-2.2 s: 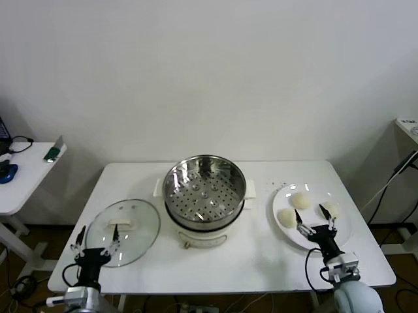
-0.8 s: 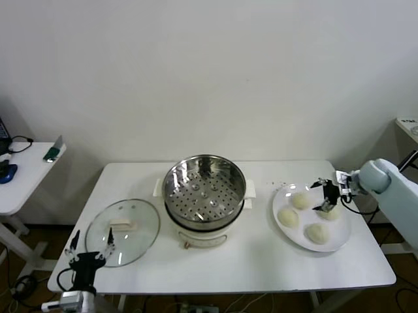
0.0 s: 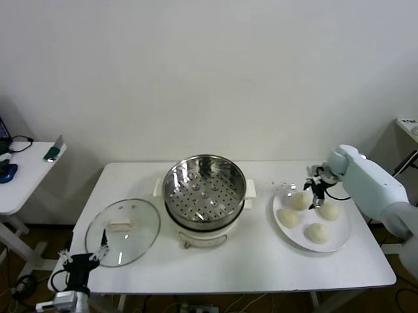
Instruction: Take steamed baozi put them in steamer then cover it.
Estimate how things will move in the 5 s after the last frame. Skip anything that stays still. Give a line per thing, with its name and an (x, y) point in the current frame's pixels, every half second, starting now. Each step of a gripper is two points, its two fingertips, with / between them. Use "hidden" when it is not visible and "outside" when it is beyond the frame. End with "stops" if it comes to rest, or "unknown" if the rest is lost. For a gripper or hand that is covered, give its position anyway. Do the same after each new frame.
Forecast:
white baozi: (300, 201) (299, 201) (300, 199) (292, 179) (257, 151) (225, 152) (204, 170) (204, 173) (204, 176) stops
robot's left gripper: (72, 233)/(103, 230) (68, 236)/(100, 233) (66, 239)/(98, 236) (63, 240)/(95, 236) (67, 243)/(99, 239) (69, 244)/(101, 240) (68, 248)/(100, 244) (69, 250)/(101, 246) (72, 248)/(104, 244) (74, 245)/(106, 242) (74, 244)/(106, 242)
robot's right gripper: (299, 191)/(304, 210) (299, 192)/(303, 210) (299, 189)/(304, 206) (280, 159)/(289, 175) (229, 136)/(247, 148) (196, 155)/(217, 159) (194, 174)/(214, 175) (193, 176)/(216, 176) (205, 158)/(229, 163) (262, 159)/(277, 178) (292, 192)/(301, 213)

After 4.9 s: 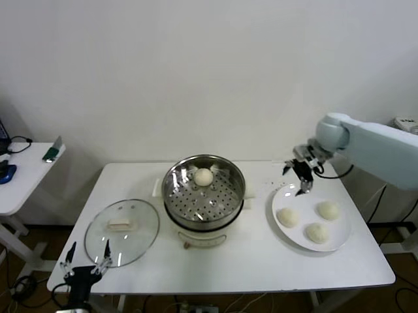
white baozi: (288, 218) (288, 218) (288, 218) (288, 215) (285, 196) (260, 169) (212, 162) (187, 181) (183, 195) stops
robot's left gripper: (74, 243)/(107, 241) (73, 244)/(105, 242) (73, 247)/(106, 245) (73, 249)/(105, 247) (77, 250)/(109, 248) (88, 247)/(119, 246) (90, 246)/(122, 246) (89, 248)/(121, 248) (89, 246)/(120, 246) stops
robot's right gripper: (290, 187)/(299, 208) (292, 204)/(298, 225) (286, 209)/(291, 229) (287, 207)/(291, 224) (284, 180)/(287, 197) (244, 143)/(247, 161) (200, 158)/(203, 176) (184, 183)/(188, 200) (183, 186)/(187, 206) (201, 173)/(205, 193) (262, 172)/(266, 194)

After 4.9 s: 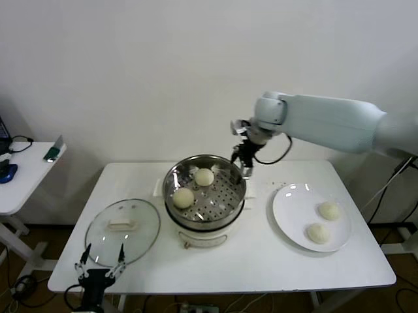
white baozi: (318, 233) (318, 233) (318, 233) (318, 233) (318, 233) (312, 222) (277, 174) (233, 175) (213, 186) (211, 197) (208, 208)
robot's left gripper: (90, 245)/(121, 245) (89, 247)/(121, 247) (82, 254)/(114, 253) (78, 261)/(110, 259) (77, 263)/(109, 260) (76, 262)/(108, 259) (76, 261)/(108, 258) (75, 260)/(108, 257) (71, 259)/(103, 255) stops
robot's right gripper: (249, 167)/(253, 189) (299, 196)/(304, 219) (311, 219)/(318, 241) (315, 224)/(323, 246) (315, 224)/(322, 242) (302, 206)/(311, 223) (262, 159)/(278, 172) (209, 171)/(230, 176) (196, 205)/(218, 205) (192, 213)/(218, 211) (197, 194)/(223, 195)

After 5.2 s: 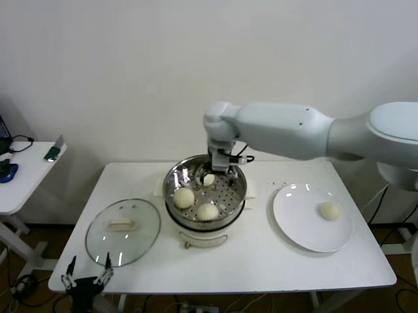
white baozi: (329, 210) (329, 210) (329, 210) (329, 210) (329, 210) (329, 210) (329, 208) (314, 189) (279, 158) (238, 155) (226, 177)
robot's left gripper: (74, 257)/(106, 253) (78, 252)/(110, 249) (78, 253)/(111, 250) (78, 256)/(111, 253) (79, 258)/(111, 255) (78, 259)/(110, 256) (78, 260)/(110, 257) (77, 260)/(110, 257) (86, 255)/(118, 253) (95, 254)/(127, 253) (94, 253)/(126, 252)
robot's right gripper: (210, 179)/(235, 185) (271, 163)/(287, 182) (313, 185)/(324, 206) (326, 198)/(335, 219) (327, 199)/(334, 219) (325, 202)/(332, 222) (326, 201)/(332, 218) (313, 182)/(318, 200) (270, 143)/(273, 161) (233, 151)/(236, 169) (223, 173)/(227, 192)

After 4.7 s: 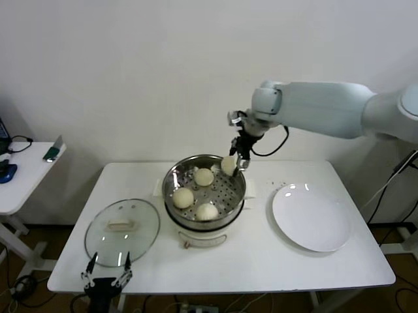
white baozi: (230, 165) (224, 185) (227, 191) stops
robot's left gripper: (96, 253)/(127, 253) (93, 252)/(124, 251) (94, 251)/(125, 250) (92, 252)/(123, 251) (89, 249)/(120, 248) (85, 244)/(117, 243) (85, 236)/(117, 236) (79, 227)/(110, 234) (101, 218)/(116, 233) (118, 214)/(125, 229) (116, 209)/(121, 224)
robot's right gripper: (228, 161)/(231, 180) (223, 179)/(226, 197) (226, 183)/(229, 202) (224, 180)/(227, 200) (229, 162)/(230, 183) (245, 145)/(240, 167) (261, 145)/(248, 164) (282, 157)/(264, 171) (305, 182)/(284, 189) (314, 191)/(292, 196) (318, 194)/(296, 199)

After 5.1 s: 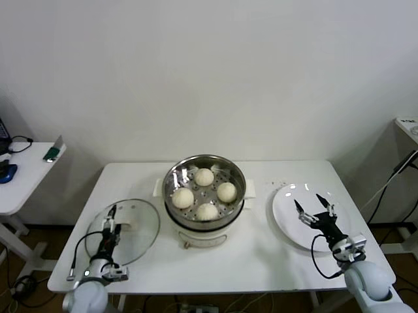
glass lid with white handle: (123, 233) (123, 233) (121, 231) (110, 226) (87, 221) (112, 198) (149, 190) (189, 186) (207, 185) stops
robot's left gripper: (116, 207)/(120, 222) (116, 204)/(120, 216) (120, 208)/(122, 211) (110, 204)/(110, 205) (84, 198)/(85, 199) (99, 170)/(100, 172) (146, 163)/(147, 165) (188, 161)/(188, 162) (203, 162)/(204, 163) stops
robot's right gripper: (319, 194)/(296, 199) (316, 198)/(294, 203) (316, 198)/(294, 204) (318, 197)/(296, 203) (314, 194)/(293, 200) (307, 191)/(286, 198) (303, 190)/(282, 197) (307, 191)/(286, 198) stops

